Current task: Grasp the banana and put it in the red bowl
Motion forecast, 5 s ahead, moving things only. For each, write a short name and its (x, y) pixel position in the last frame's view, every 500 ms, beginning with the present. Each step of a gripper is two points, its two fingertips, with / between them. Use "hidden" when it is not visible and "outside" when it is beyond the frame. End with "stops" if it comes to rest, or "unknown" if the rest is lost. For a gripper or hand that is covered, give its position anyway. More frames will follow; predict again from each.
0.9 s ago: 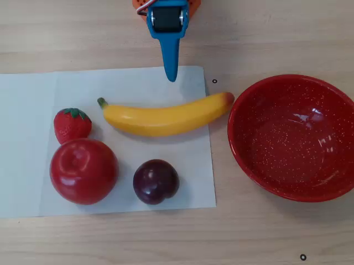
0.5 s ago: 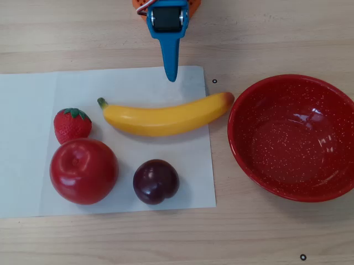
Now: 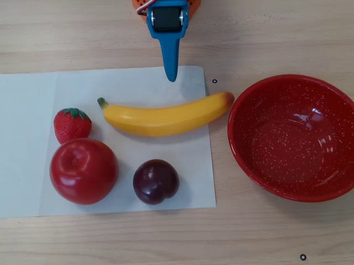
yellow banana: (166, 118) (166, 118) (166, 118) (166, 118) (166, 118) (166, 118) (166, 118) (166, 117) (166, 110) (166, 98) (190, 88)
blue robot gripper: (172, 81)/(172, 77) (172, 81)/(172, 77) (169, 65)/(169, 62) (167, 82)/(167, 72) (165, 108)/(166, 88) (163, 133)/(165, 104) (167, 153)/(167, 108) (171, 163)/(170, 108) (169, 142)/(169, 103) (168, 125)/(168, 95) (199, 117)/(192, 87)

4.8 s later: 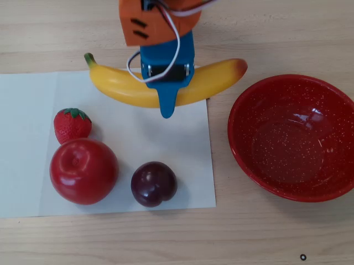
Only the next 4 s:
yellow banana: (165, 88) (228, 89) (289, 104) (308, 127) (308, 135) (310, 128) (310, 126) (310, 128) (310, 125)
blue robot gripper: (167, 117)/(167, 86) (246, 118)/(230, 89) (314, 128)/(285, 97) (335, 139)/(300, 113) (316, 126)/(292, 108) (253, 82)/(245, 74) (190, 57)/(189, 54) (170, 69)/(170, 66) (170, 83)/(170, 79)

